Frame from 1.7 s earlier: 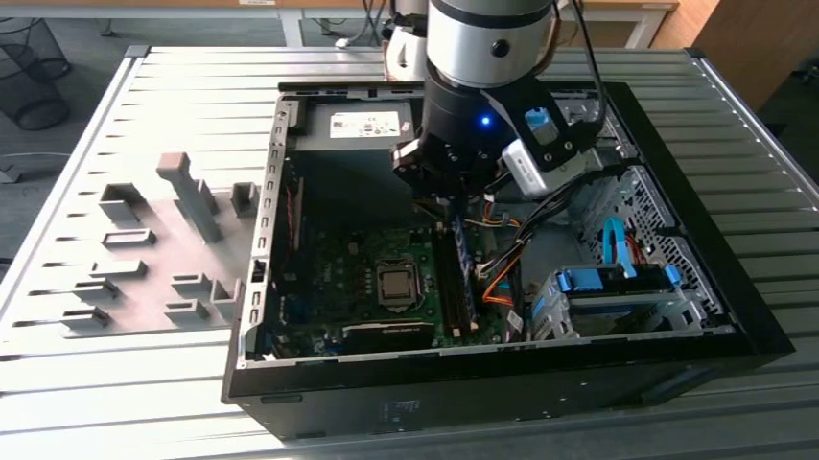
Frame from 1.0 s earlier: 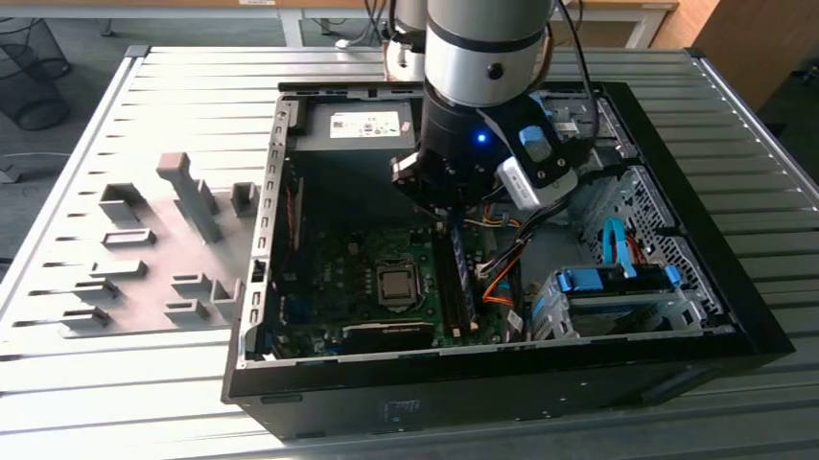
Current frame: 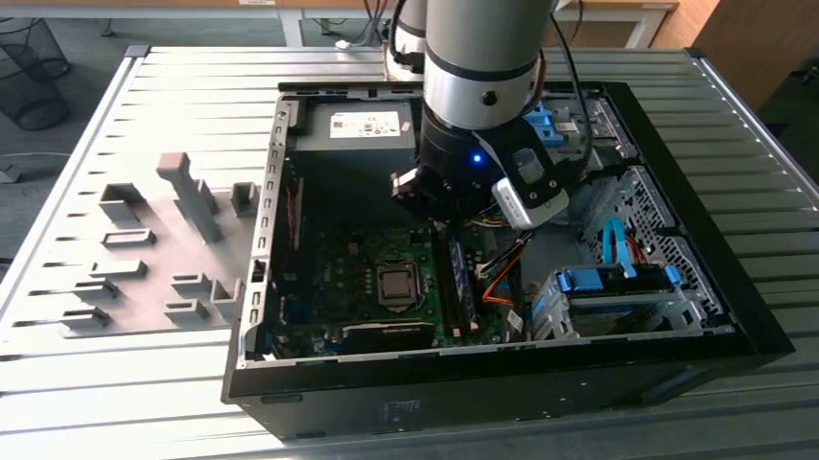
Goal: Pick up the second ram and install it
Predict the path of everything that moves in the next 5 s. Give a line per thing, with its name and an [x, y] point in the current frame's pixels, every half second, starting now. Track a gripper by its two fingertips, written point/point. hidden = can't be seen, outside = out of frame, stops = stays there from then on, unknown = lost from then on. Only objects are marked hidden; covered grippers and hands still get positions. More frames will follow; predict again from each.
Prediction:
RAM stick: [461, 270] [460, 273] [459, 276] [459, 277] [459, 279] [458, 281] stops
gripper: [450, 239]/[447, 239] [448, 247]/[445, 247] [448, 247]/[445, 247] [449, 250]/[445, 250] [448, 255]/[444, 255] [447, 258]/[443, 259] [447, 259]/[443, 259] [448, 261]/[444, 262] stops

